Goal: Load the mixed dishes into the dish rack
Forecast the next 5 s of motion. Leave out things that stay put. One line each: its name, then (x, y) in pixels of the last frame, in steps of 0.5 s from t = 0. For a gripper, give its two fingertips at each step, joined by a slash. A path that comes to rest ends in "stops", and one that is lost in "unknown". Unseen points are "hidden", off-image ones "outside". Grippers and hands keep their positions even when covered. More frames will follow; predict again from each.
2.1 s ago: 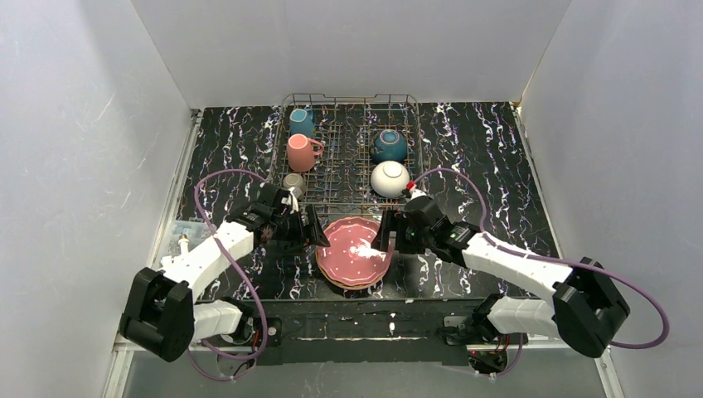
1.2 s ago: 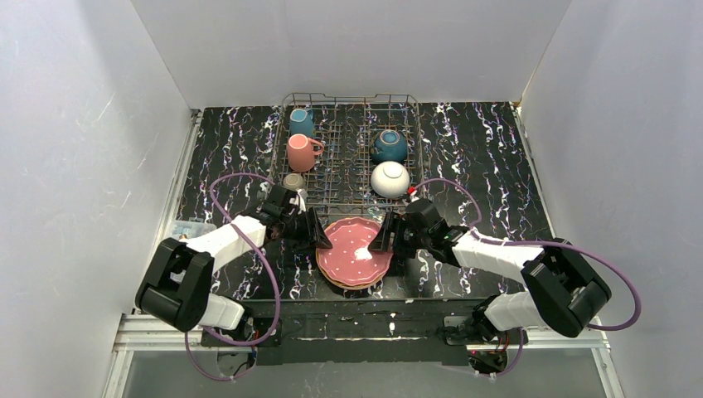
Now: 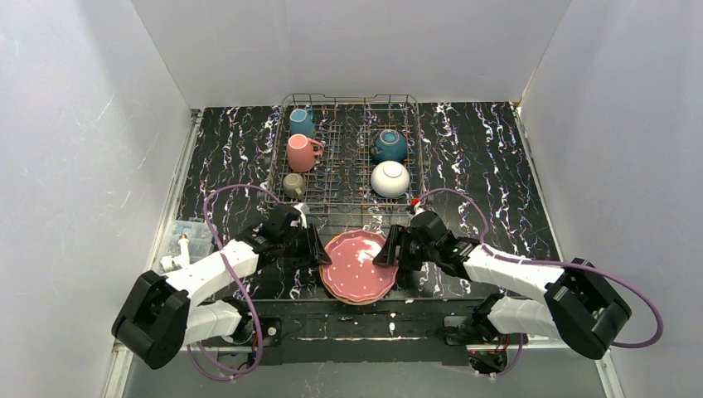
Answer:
pink dotted plate: (358, 266) (357, 285) (357, 294) stops
orange dotted plate: (357, 268) (356, 285) (355, 294) stops
robot's left gripper: (324, 264)/(331, 263) (321, 283)/(328, 282) (317, 293)/(326, 292) (310, 286)/(324, 285) (304, 261)/(325, 262) (302, 244)/(325, 247) (295, 241)/(318, 242) (294, 245)/(316, 247) stops
robot's right gripper: (374, 261)/(391, 265) (374, 282)/(392, 283) (380, 291)/(396, 290) (384, 269)/(404, 267) (393, 224)/(419, 219) (419, 191)/(443, 189) (433, 182)/(448, 183) (432, 185)/(444, 186) (430, 192)/(440, 193) (427, 199)/(435, 201) (418, 213)/(425, 214)

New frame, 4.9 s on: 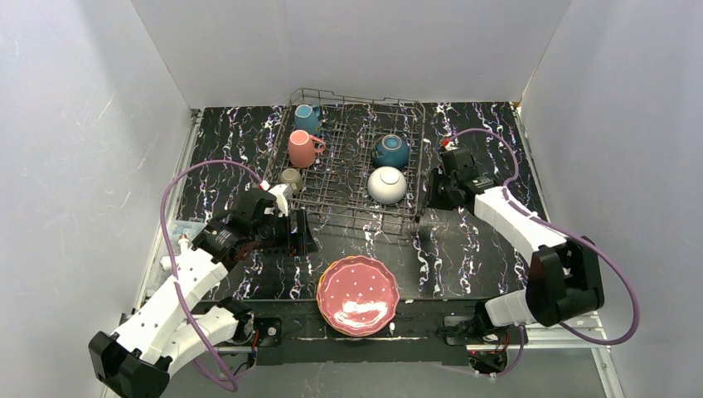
light blue mug: (306, 120) (310, 119) (310, 119) (310, 119) (310, 119) (312, 117) (320, 115) (327, 113) (340, 112) (351, 113) (359, 114)
pink mug: (303, 148) (304, 146) (304, 146) (304, 146) (304, 146) (305, 145) (308, 141) (311, 136) (317, 131) (323, 127) (328, 125)
small grey cup: (291, 180) (289, 178) (289, 178) (289, 178) (289, 178) (289, 176) (287, 169) (286, 162) (288, 151) (292, 142) (296, 137)
dark teal bowl: (391, 152) (391, 153) (391, 153) (391, 153) (391, 153) (392, 155) (392, 162) (391, 169) (387, 179) (380, 186) (374, 191)
white bowl: (387, 185) (385, 187) (384, 187) (384, 187) (384, 187) (383, 189) (376, 194) (369, 200) (355, 203) (343, 204) (335, 204)
robot's left gripper: (295, 248)/(317, 249) (294, 248)/(317, 249) (292, 249)/(315, 250) (292, 249)/(315, 251) (292, 249)/(316, 251) (291, 249)/(315, 251) (291, 248)/(314, 250) (287, 249)/(312, 252) (284, 251)/(309, 253) (273, 249)/(301, 251) (269, 239)/(299, 239)
robot's right gripper: (424, 203)/(432, 204) (412, 224)/(419, 224) (412, 213)/(421, 213) (417, 200)/(430, 200) (418, 203)/(430, 203) (413, 211)/(424, 211) (397, 221)/(408, 221) (378, 230)/(390, 229) (349, 239)/(361, 236) (324, 244)/(337, 240) (324, 232)/(340, 225)

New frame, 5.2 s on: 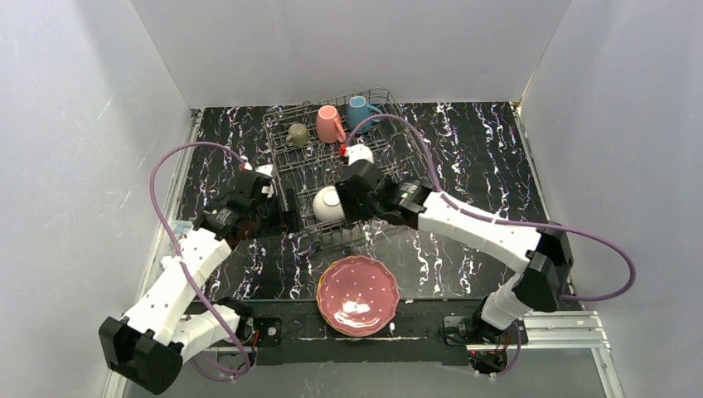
pink dotted plate: (358, 296) (358, 296) (358, 296) (358, 296) (358, 296) (358, 296) (357, 296) (356, 295) (356, 286) (357, 279) (357, 279)
orange dotted plate: (356, 296) (356, 296) (356, 296) (356, 296) (356, 296) (356, 296) (356, 296) (356, 296) (355, 287) (356, 280) (356, 280)
robot's left gripper: (273, 228)/(302, 226) (280, 229)/(306, 227) (288, 266)/(311, 263) (304, 292)/(328, 287) (311, 296)/(334, 290) (318, 294)/(338, 289) (322, 293)/(334, 289) (321, 290)/(333, 287) (322, 282)/(333, 279) (321, 275)/(341, 271) (318, 270)/(340, 267)
robot's right gripper: (346, 211)/(367, 202) (382, 220)/(405, 213) (388, 258)/(414, 250) (383, 284)/(409, 280) (377, 292)/(400, 293) (376, 290)/(393, 293) (377, 290)/(391, 293) (377, 288)/(391, 291) (378, 275)/(393, 278) (381, 268)/(394, 271) (380, 256)/(398, 257)

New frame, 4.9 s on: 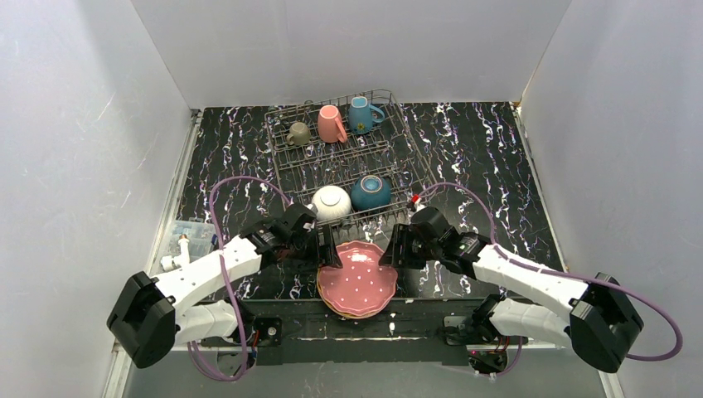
pink dotted plate: (357, 279) (357, 279) (357, 279) (357, 279) (358, 278) (360, 277) (365, 273) (367, 271) (367, 269) stops
robot's left gripper: (320, 270)/(341, 267) (315, 273)/(336, 271) (319, 276)/(333, 274) (320, 279)/(333, 278) (319, 279)/(333, 279) (318, 276)/(335, 275) (324, 276)/(340, 275) (329, 275)/(345, 274) (335, 277)/(350, 275) (342, 276)/(354, 273) (345, 275)/(349, 273)
robot's right gripper: (380, 261)/(394, 264) (385, 257)/(402, 258) (386, 262)/(399, 262) (387, 268)/(395, 267) (392, 270)/(392, 269) (395, 267)/(395, 267) (400, 265)/(400, 265) (402, 264)/(402, 264) stops

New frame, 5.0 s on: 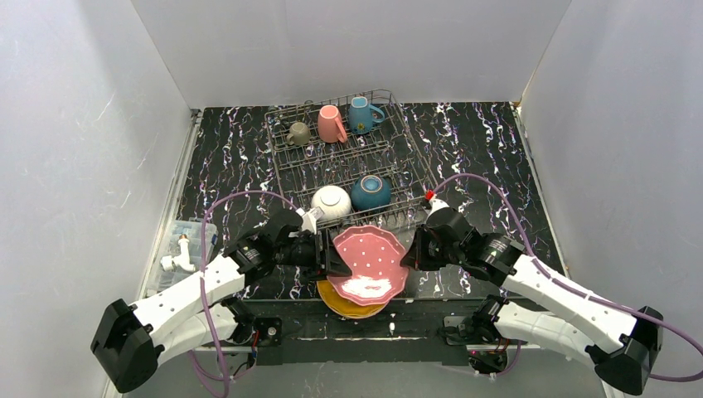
pink dotted plate: (368, 265) (370, 263) (369, 260) (367, 258) (366, 255) (365, 252) stops
robot's left gripper: (343, 276)/(351, 274) (345, 273)/(349, 272) (344, 269)/(347, 268) (342, 269)/(345, 268) (341, 265)/(343, 264) (342, 261)/(344, 260) (341, 261)/(342, 261) (341, 261)/(342, 260) (342, 261)/(343, 261) (341, 262)/(345, 261) (325, 252)/(339, 252)
robot's right gripper: (403, 261)/(403, 261) (405, 260)/(405, 260) (403, 256)/(407, 256) (398, 247)/(414, 247) (400, 248)/(417, 248) (390, 251)/(401, 252) (386, 246)/(393, 247) (386, 244)/(389, 245) (386, 244)/(388, 245) (387, 245)/(389, 246) (389, 242)/(393, 242)

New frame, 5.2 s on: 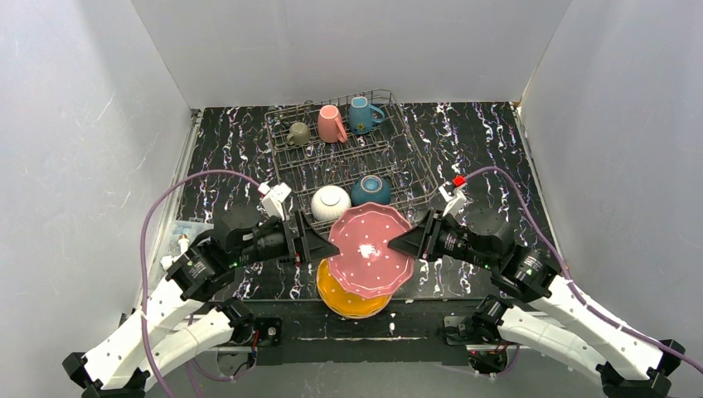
pink dotted plate: (370, 250) (372, 234) (372, 207) (380, 174) (395, 139) (400, 128) (400, 129) (400, 131) (396, 133) stops
robot's left gripper: (323, 250)/(338, 251) (295, 241)/(322, 243) (279, 230)/(310, 236) (278, 229)/(308, 238) (284, 234)/(312, 244) (283, 234)/(311, 245) (283, 234)/(311, 244) stops
robot's right gripper: (389, 241)/(394, 242) (389, 225)/(395, 225) (387, 194)/(395, 194) (381, 163)/(390, 162) (390, 131)/(400, 131) (408, 114)/(417, 113) (406, 114)/(415, 113) (406, 115)/(415, 114) (401, 116)/(409, 115) (396, 119)/(404, 117) (395, 119)/(403, 117)

